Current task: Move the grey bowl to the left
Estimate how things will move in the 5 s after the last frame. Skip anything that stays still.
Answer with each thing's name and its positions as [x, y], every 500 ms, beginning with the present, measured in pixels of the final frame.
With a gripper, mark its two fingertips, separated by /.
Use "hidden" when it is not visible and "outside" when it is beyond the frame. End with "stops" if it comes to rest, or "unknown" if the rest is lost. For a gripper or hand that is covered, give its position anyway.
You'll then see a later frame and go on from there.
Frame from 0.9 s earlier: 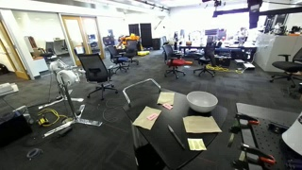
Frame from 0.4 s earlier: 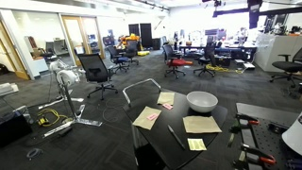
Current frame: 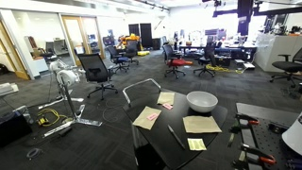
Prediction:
gripper: [242, 36]/[240, 33] [218, 60]/[211, 63] [206, 76]/[199, 82] [200, 82]/[191, 89] [205, 91]/[196, 99] [205, 91]/[196, 99] [201, 89]/[191, 97] [198, 93]/[188, 101] [197, 97]/[188, 106] [194, 102]/[190, 106] [194, 106]/[193, 106]

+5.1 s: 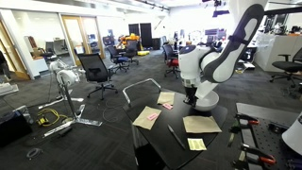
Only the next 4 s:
grey bowl: [204, 101] [199, 100] [192, 100] [180, 105] [171, 108] [168, 111] stops
gripper: [194, 106]/[193, 106] [190, 105]/[189, 105] [182, 104]/[181, 104] [170, 109]/[170, 109] [163, 113]/[163, 113] [160, 116]/[160, 117] [160, 115]/[158, 117] [163, 102]/[156, 110] [175, 86]/[168, 95]

